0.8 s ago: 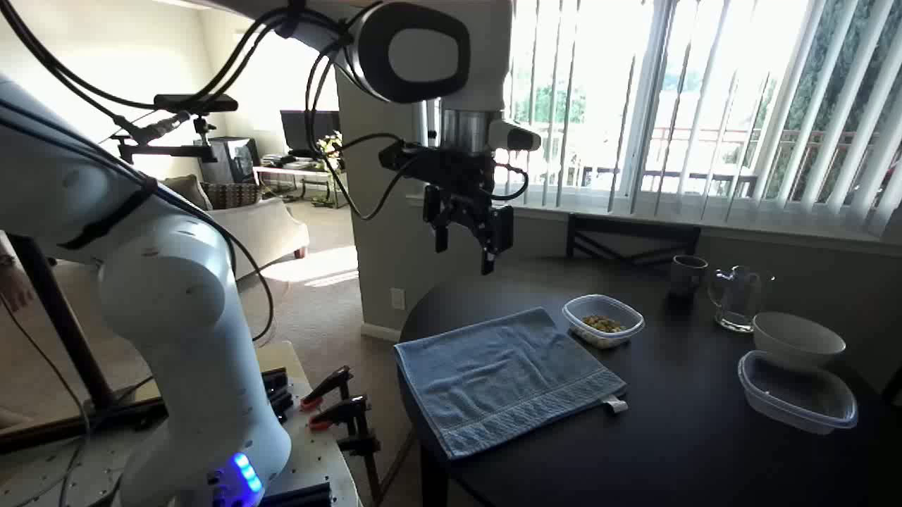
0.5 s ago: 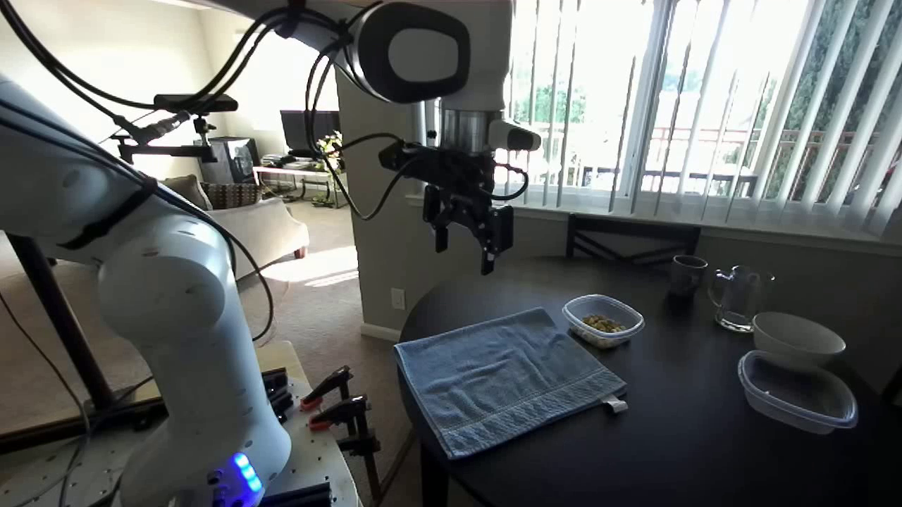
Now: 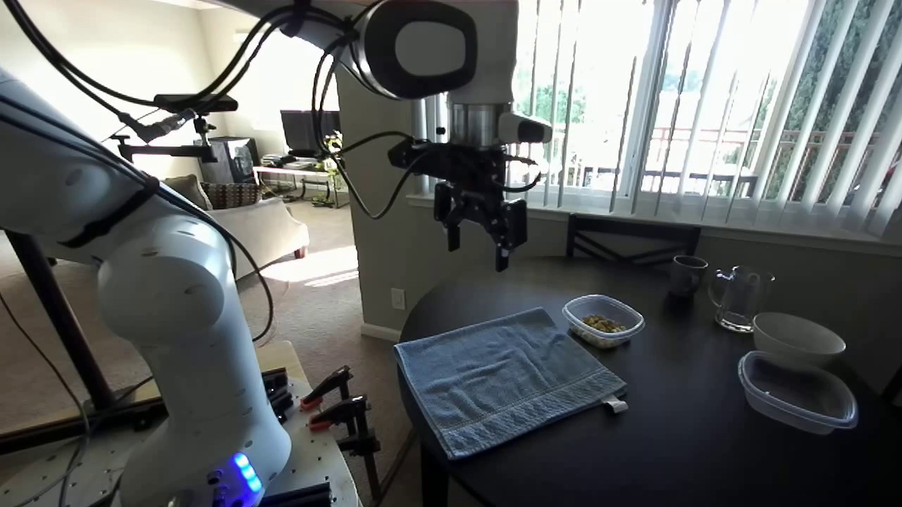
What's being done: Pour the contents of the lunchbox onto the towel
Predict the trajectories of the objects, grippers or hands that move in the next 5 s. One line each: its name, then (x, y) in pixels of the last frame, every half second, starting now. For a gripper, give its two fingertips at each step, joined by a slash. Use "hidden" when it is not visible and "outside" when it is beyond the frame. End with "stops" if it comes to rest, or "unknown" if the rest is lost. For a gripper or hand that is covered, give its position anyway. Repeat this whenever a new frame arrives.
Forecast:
black two-finger gripper: (454, 251)/(500, 270) (557, 230)/(607, 245) (581, 259)/(613, 280) (596, 287)/(612, 312) (598, 304)/(606, 328) (588, 317)/(582, 335) (584, 316)/(577, 335) (581, 316)/(573, 335) (581, 319)/(574, 336) (582, 322)/(576, 338) (581, 327)/(577, 336)

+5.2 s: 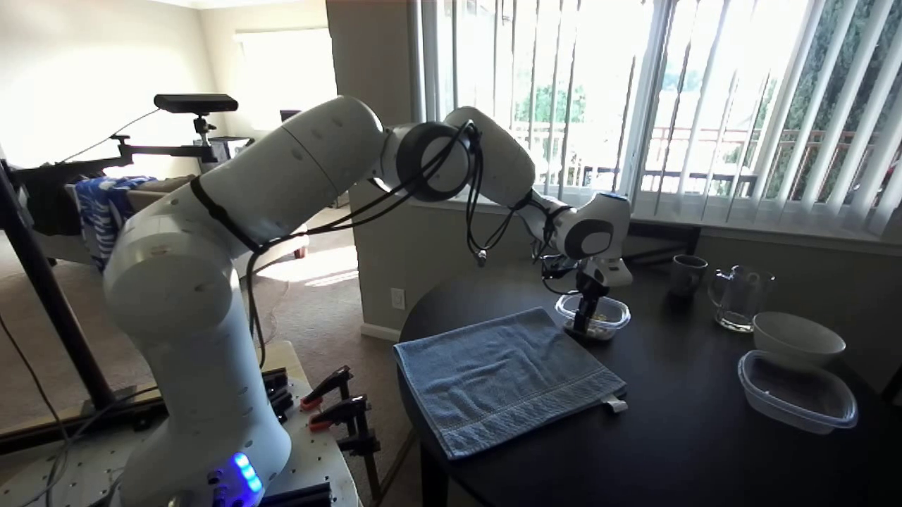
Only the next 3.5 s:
clear plastic lunchbox: (593, 315) (581, 308) (523, 299) (474, 301) (452, 290) (437, 321) (434, 324) (459, 311)
yellow snack pieces: (595, 324) (581, 318) (520, 307) (469, 311) (445, 313) (426, 349) (438, 383) (442, 384)
black two-finger gripper: (581, 330)/(578, 335) (570, 317)/(567, 323) (512, 303)/(510, 308) (461, 299)/(463, 303) (445, 283)/(448, 287) (440, 316)/(443, 320) (448, 306)/(451, 310) (476, 284)/(479, 289)

